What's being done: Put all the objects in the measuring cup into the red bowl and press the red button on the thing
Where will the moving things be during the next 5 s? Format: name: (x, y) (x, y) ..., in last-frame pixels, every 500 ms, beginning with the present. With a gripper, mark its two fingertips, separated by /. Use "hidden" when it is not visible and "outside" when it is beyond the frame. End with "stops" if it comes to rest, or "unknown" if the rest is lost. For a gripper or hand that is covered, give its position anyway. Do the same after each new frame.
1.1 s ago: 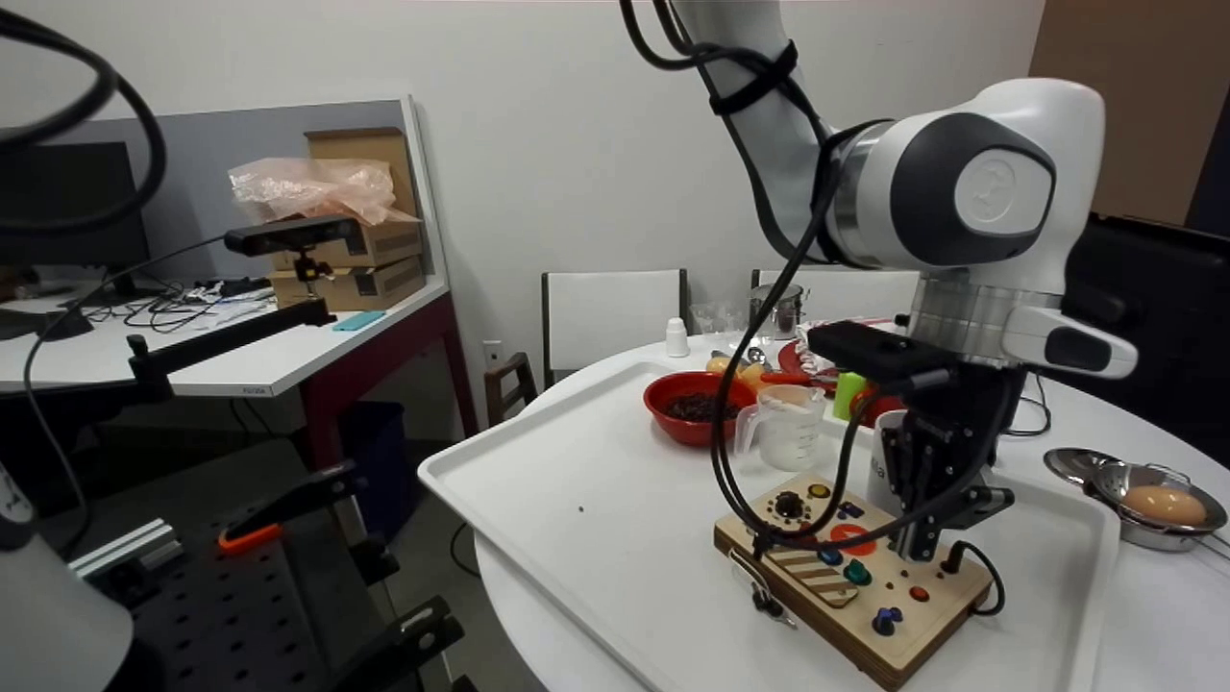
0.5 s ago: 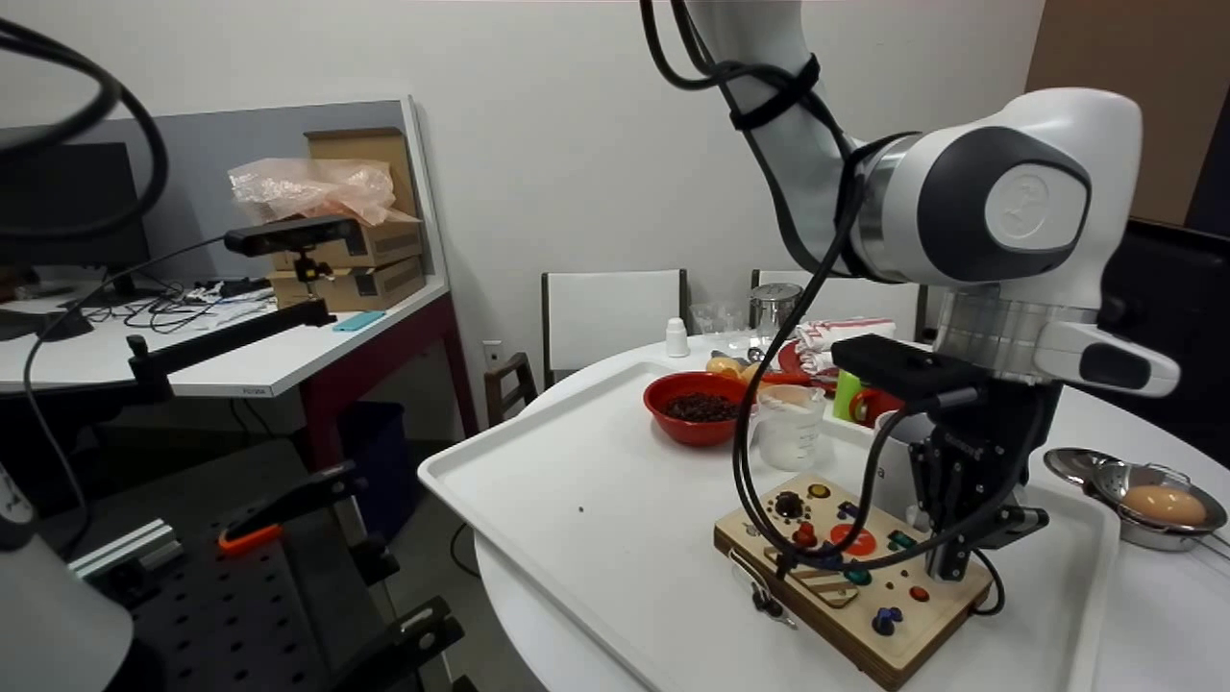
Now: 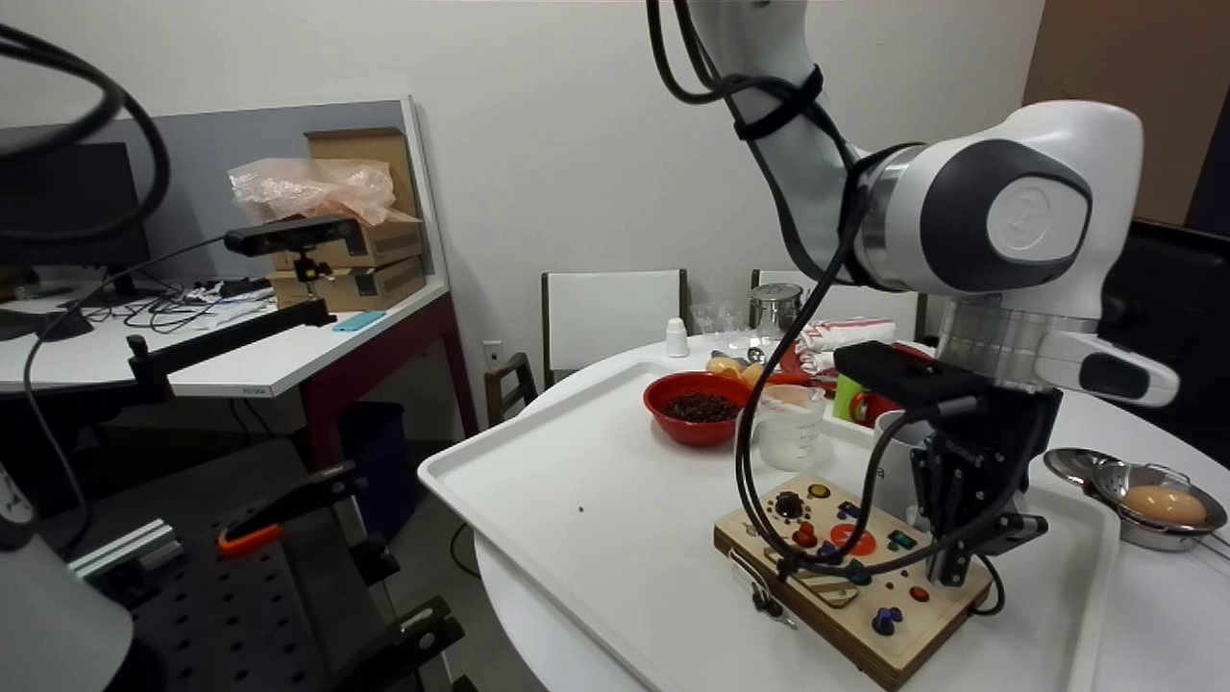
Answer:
gripper: (941, 585)/(940, 584) (938, 586)/(938, 585) (931, 587)/(931, 586) (924, 587)/(923, 587) (914, 589)/(914, 589) (916, 591)/(916, 591) (920, 591)/(919, 590) (919, 592)/(919, 591) (929, 576)/(928, 576) (941, 519)/(940, 518) (895, 535)/(894, 534)

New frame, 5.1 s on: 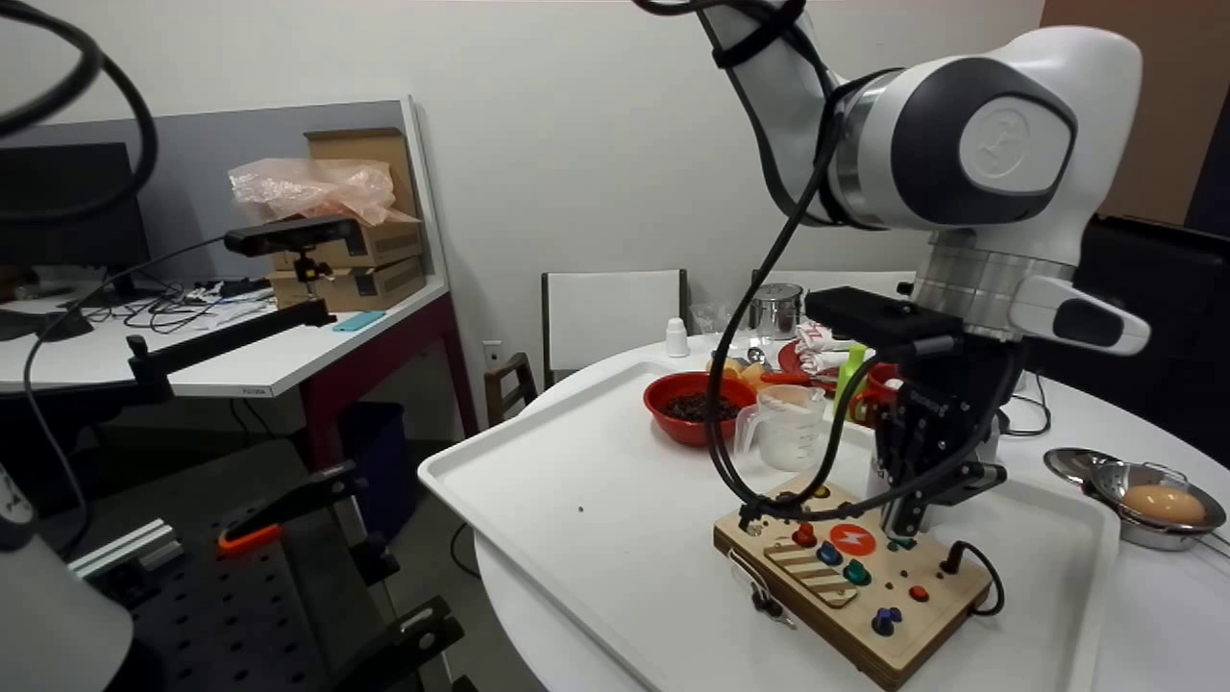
gripper: (895, 536)/(894, 535) (899, 546)/(898, 545) (899, 573)/(898, 573) (906, 586)/(905, 585) (917, 590)/(917, 589) (924, 592)/(923, 592) (925, 594)/(925, 594) (923, 593)/(922, 592) (949, 567)/(948, 567) (943, 510)/(942, 509) (882, 461)/(880, 460)

